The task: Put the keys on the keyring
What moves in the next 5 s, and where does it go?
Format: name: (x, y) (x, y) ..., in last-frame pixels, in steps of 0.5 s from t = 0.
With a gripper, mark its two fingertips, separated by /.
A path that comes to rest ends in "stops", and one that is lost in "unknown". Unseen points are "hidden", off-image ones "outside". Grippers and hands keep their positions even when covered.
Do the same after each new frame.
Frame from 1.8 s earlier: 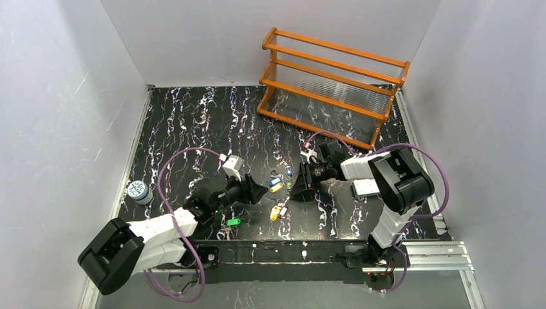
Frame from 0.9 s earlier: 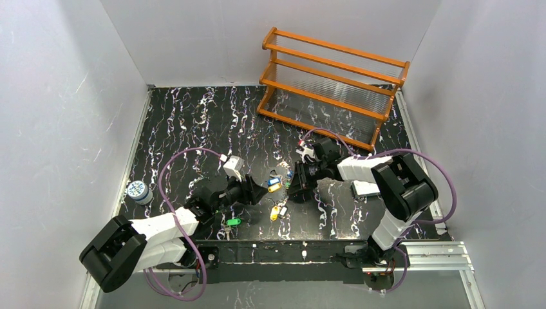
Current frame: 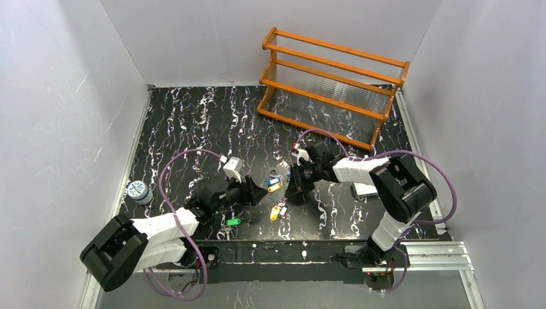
keyring with colored tagged keys: (279, 191) (276, 188) (275, 189) (277, 195) (276, 206) (272, 215) (273, 219) (273, 219) (274, 218) (271, 217) (268, 216)
robot's left gripper: (256, 187)/(266, 189) (257, 185)/(267, 189) (261, 181)/(268, 191) (265, 176)/(269, 188) (267, 179)/(271, 189) (270, 197)/(272, 206) (275, 209)/(276, 215) (277, 214)/(277, 217) (274, 207)/(274, 209) (268, 202)/(268, 204) (268, 205)/(269, 206)
robot's right gripper: (285, 196)/(287, 196) (284, 190)/(284, 190) (275, 177)/(275, 177) (281, 184)/(281, 184) (278, 204)/(278, 204) (277, 219)/(277, 219) (277, 217)/(277, 217) (278, 218)/(278, 218) (278, 210)/(280, 195) (282, 202)/(285, 183) (280, 207)/(280, 192)

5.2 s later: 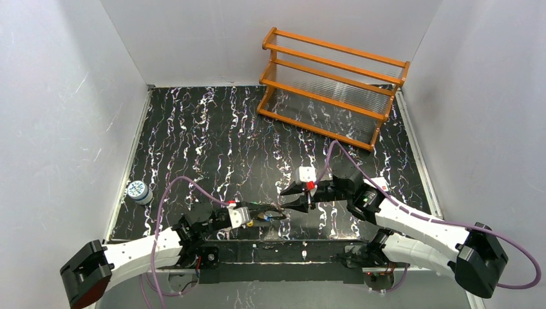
keyring with colored tagged keys: (267, 216) (270, 213) (272, 214) (273, 218) (274, 223) stops
robot's left gripper: (270, 205)/(270, 207) (273, 201)/(273, 202) (277, 190)/(277, 191) (274, 195)/(275, 198) (270, 202)/(275, 209) (274, 209)/(277, 219) (279, 214)/(280, 224) (286, 217)/(287, 222) (284, 214)/(284, 216) (280, 209)/(281, 210) (281, 207)/(284, 217)
robot's right gripper: (280, 205)/(280, 194) (279, 204)/(279, 195) (281, 206)/(281, 206) (283, 211)/(283, 211) (285, 217)/(285, 217) (284, 218)/(284, 218) (284, 219)/(284, 219) (285, 219)/(285, 219) (285, 215)/(285, 215) (286, 216)/(286, 216) (284, 214)/(284, 208)

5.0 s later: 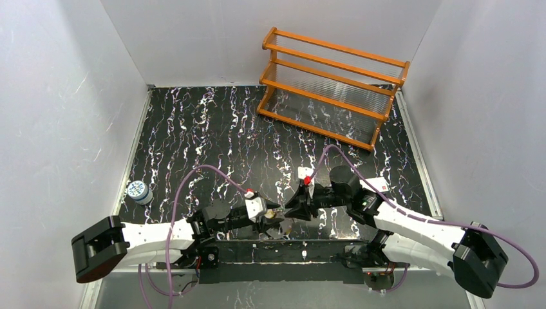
keyring with colored tagged keys: (274, 224) (280, 229) (278, 224) (275, 218) (267, 209) stops
robot's left gripper: (280, 205)/(284, 217) (256, 199)/(273, 207) (261, 216)/(269, 214) (271, 187)/(274, 185) (239, 170)/(263, 169) (239, 201)/(256, 196) (241, 202)/(257, 200) (251, 195)/(263, 199) (253, 192)/(264, 199) (253, 194)/(264, 200) (251, 197)/(262, 203)
robot's right gripper: (284, 214)/(284, 206) (285, 200)/(300, 188) (296, 218)/(306, 217) (280, 214)/(281, 215) (275, 194)/(288, 194) (282, 211)/(285, 211) (275, 204)/(278, 205) (278, 202)/(281, 200) (268, 217)/(271, 214) stops

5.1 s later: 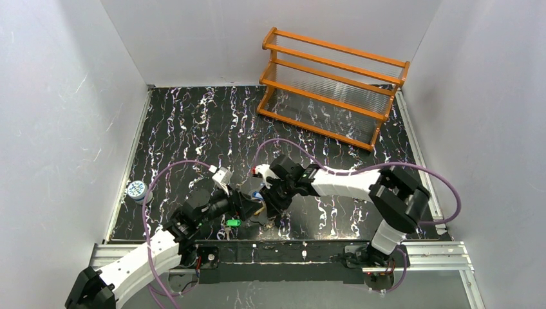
keyring with colored tagged keys: (264, 211) (264, 211) (264, 211) (264, 211) (264, 212) (264, 214) (266, 215) (271, 208) (272, 212) (273, 219) (274, 220)
robot's left gripper: (251, 197)/(262, 203) (250, 197)/(261, 204) (249, 198)/(261, 204) (250, 198)/(262, 205) (251, 199)/(262, 205) (250, 198)/(261, 205) (250, 190)/(261, 199) (257, 186)/(262, 195) (261, 188)/(265, 198) (264, 196)/(267, 205) (270, 207)/(271, 210)
robot's right gripper: (268, 215)/(272, 210) (273, 219)/(275, 215) (271, 231)/(275, 223) (271, 228)/(274, 220) (271, 227)/(273, 220) (272, 214)/(272, 214) (268, 206)/(268, 206) (272, 195)/(272, 195) (269, 201)/(269, 201) (271, 206)/(271, 206) (271, 207)/(271, 207)

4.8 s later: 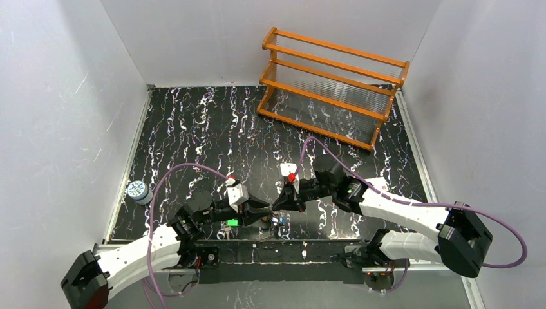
robot's left gripper: (270, 205)/(271, 212) (270, 207)/(271, 208) (270, 204)/(271, 207) (270, 203)/(271, 206) (272, 205)/(272, 206) (273, 199)/(273, 200) (272, 200)/(273, 202) (267, 197)/(270, 204) (263, 200)/(267, 212) (269, 203)/(271, 212) (270, 201)/(272, 211)

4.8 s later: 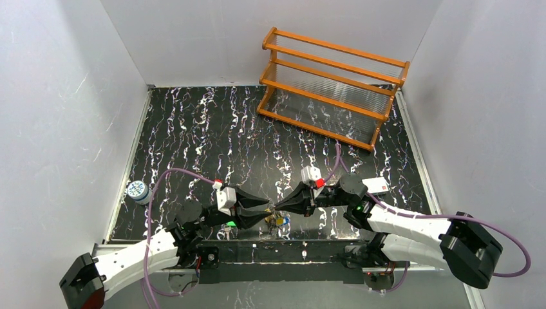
keyring with colored tagged keys: (276, 219) (276, 219) (275, 219) (274, 219) (271, 211) (243, 189) (212, 186) (186, 185) (192, 189) (199, 192) (203, 195)
key with green tag: (232, 225) (232, 225) (232, 225) (232, 225) (232, 225) (232, 225) hidden hidden hidden hidden (257, 197)
robot's left gripper: (269, 201)/(272, 212) (272, 204)/(273, 209) (274, 206)/(275, 210) (273, 205)/(274, 206) (267, 195)/(268, 196) (232, 170)/(233, 171) (190, 176)/(192, 176) (171, 177)/(172, 177) (169, 178)/(171, 179) (175, 178)/(177, 178) (209, 174)/(210, 175)
robot's right gripper: (274, 206)/(274, 206) (274, 206)/(274, 206) (274, 206)/(274, 206) (274, 207)/(274, 202) (278, 212)/(279, 187) (263, 201)/(269, 184) (240, 219)/(244, 212) (222, 228)/(227, 221) (224, 222)/(225, 221) (237, 216)/(237, 216) (261, 184)/(261, 184)

